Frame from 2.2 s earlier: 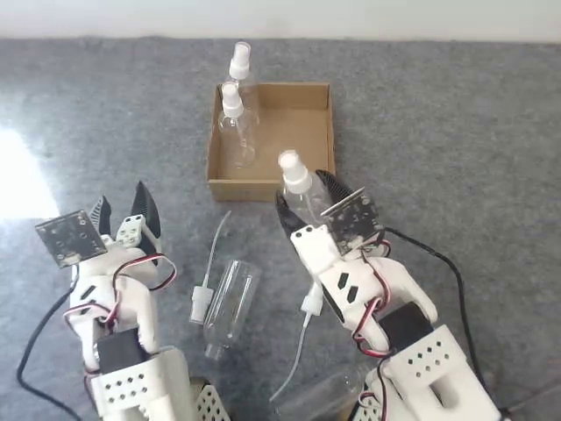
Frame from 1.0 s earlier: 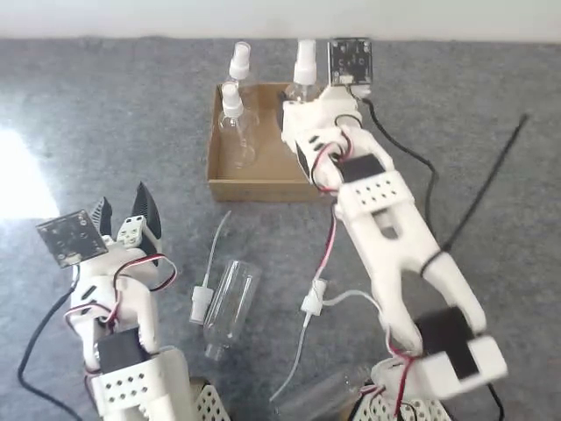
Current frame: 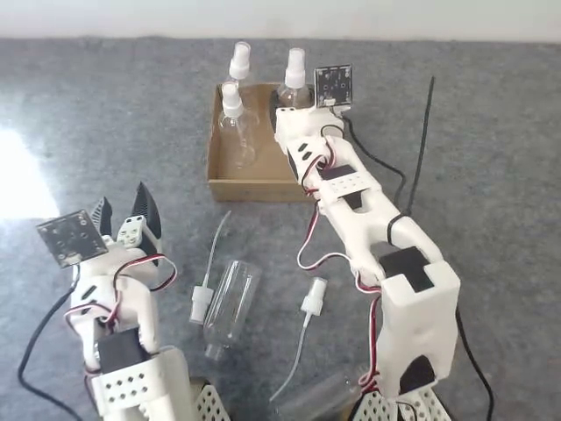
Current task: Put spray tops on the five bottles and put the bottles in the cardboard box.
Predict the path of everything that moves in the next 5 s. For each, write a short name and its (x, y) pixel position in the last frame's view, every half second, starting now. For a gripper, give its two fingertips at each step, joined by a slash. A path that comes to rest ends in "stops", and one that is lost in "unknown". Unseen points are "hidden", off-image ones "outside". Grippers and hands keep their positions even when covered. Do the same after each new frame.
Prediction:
clear bottle with white spray top: (293, 96) (287, 101) (283, 104) (282, 104) (282, 104) (286, 101) stops
right gripper: (273, 91)/(313, 88) (267, 97)/(307, 92) (263, 100)/(303, 95) (263, 101)/(302, 95) (263, 101)/(302, 95) (266, 104)/(308, 96) (268, 105)/(311, 96) (267, 107)/(312, 98) (266, 112)/(312, 101) (268, 117)/(315, 105) (272, 119)/(320, 108)

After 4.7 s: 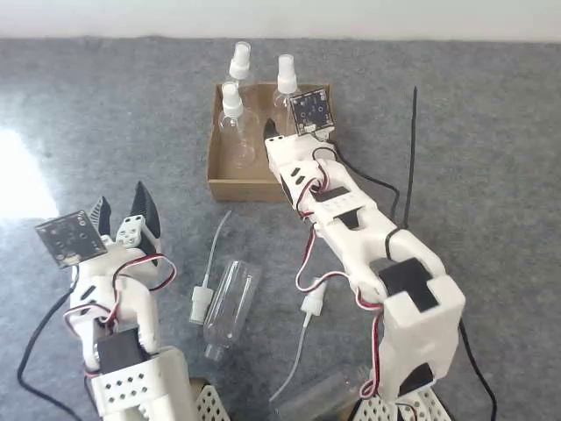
clear open bottle: (231, 307) (231, 307) (231, 307) (231, 307) (231, 307) (231, 307) (238, 318) (245, 319) (250, 318) (250, 318) hidden
left gripper: (103, 196)/(139, 181) (103, 196)/(139, 181) (93, 198)/(130, 182) (84, 200)/(120, 183) (74, 204)/(108, 184) (71, 205)/(105, 184) stops
right gripper: (269, 118)/(316, 107) (273, 120)/(322, 108) (276, 143)/(323, 129) (278, 166)/(324, 150) (248, 213)/(290, 192) (217, 263)/(252, 238) (242, 295)/(270, 265) (266, 297)/(291, 266) (280, 298)/(303, 265) (266, 320)/(282, 283) (259, 334)/(272, 296)

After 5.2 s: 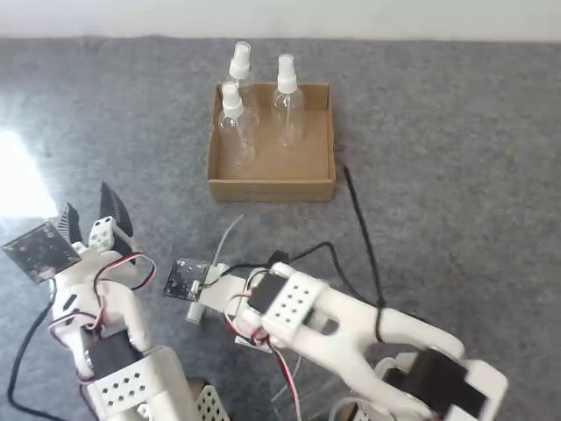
white spray top with tube: (304, 325) (314, 332) (323, 340) stops
right gripper: (261, 335)/(274, 298) (273, 323)/(291, 288) (298, 303)/(318, 270) (301, 297)/(322, 265) (304, 290)/(326, 259) (306, 284)/(329, 253) (302, 282)/(325, 252) (308, 288)/(330, 256) (307, 289)/(328, 258) (307, 290)/(327, 259) (304, 290)/(324, 260)

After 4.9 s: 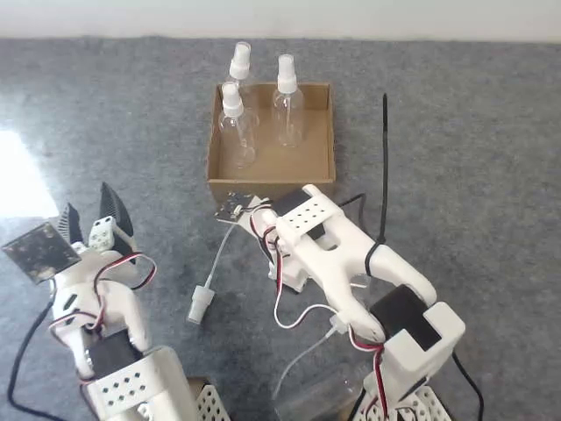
clear open bottle: hidden hidden hidden (276, 238) (266, 229) (255, 225) (253, 227) (258, 226) (260, 232) stops
right gripper: (307, 291)/(326, 261) (293, 285)/(316, 257) (276, 273)/(304, 247) (252, 241)/(287, 219) (237, 223)/(275, 204) (225, 216)/(262, 199) (220, 217)/(257, 200) (226, 215)/(261, 198) (231, 223)/(265, 207) stops

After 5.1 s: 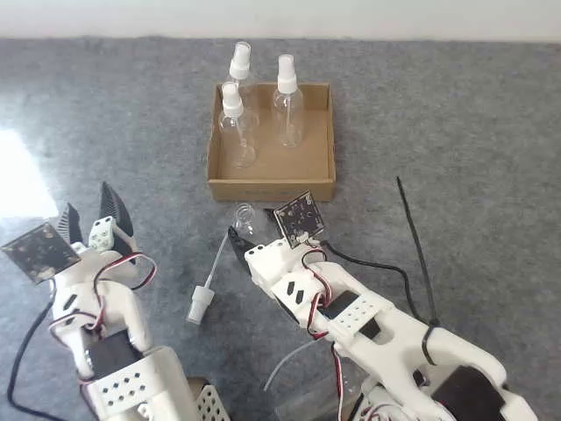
clear open bottle: (258, 234) (273, 238) (278, 241) (278, 241) (279, 242) (279, 243) (282, 242) (285, 241) (282, 242) (295, 232) (300, 229)
left gripper: (68, 203)/(103, 182) (68, 203)/(103, 182) (68, 203)/(103, 182) (68, 203)/(103, 182) (68, 203)/(103, 182) (68, 203)/(103, 182) (68, 203)/(103, 182) (68, 203)/(103, 182) (68, 203)/(103, 182) (75, 200)/(110, 180) (104, 203)/(142, 191)
right gripper: (230, 226)/(265, 209) (245, 234)/(282, 215) (248, 236)/(286, 218) (248, 237)/(286, 218) (250, 239)/(287, 219) (252, 242)/(289, 220) (257, 242)/(293, 220) (260, 240)/(297, 219) (257, 243)/(293, 220) (269, 232)/(307, 212) (273, 227)/(313, 209)

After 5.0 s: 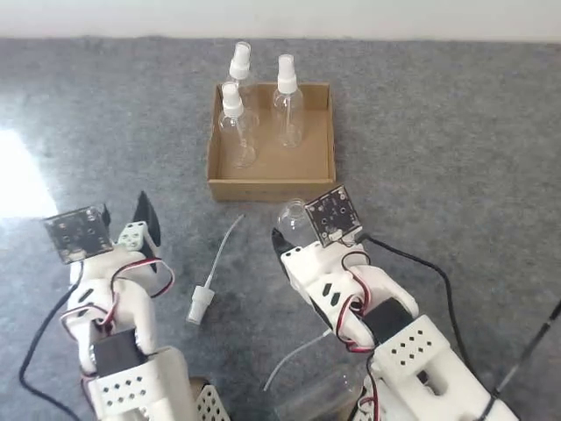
white spray top with tube: (209, 281) (209, 281) (209, 281) (209, 281) (208, 281) (207, 280) (206, 280) (203, 279) (203, 279) (179, 268) (152, 268)
left gripper: (104, 203)/(142, 191) (134, 217)/(174, 209) (161, 228)/(200, 225) (180, 236)/(216, 239) (197, 243)/(229, 251) (198, 246)/(226, 255) (199, 248)/(219, 255) (202, 250)/(209, 252) (202, 249)/(209, 251) (169, 235)/(176, 235) (111, 233)/(118, 231)

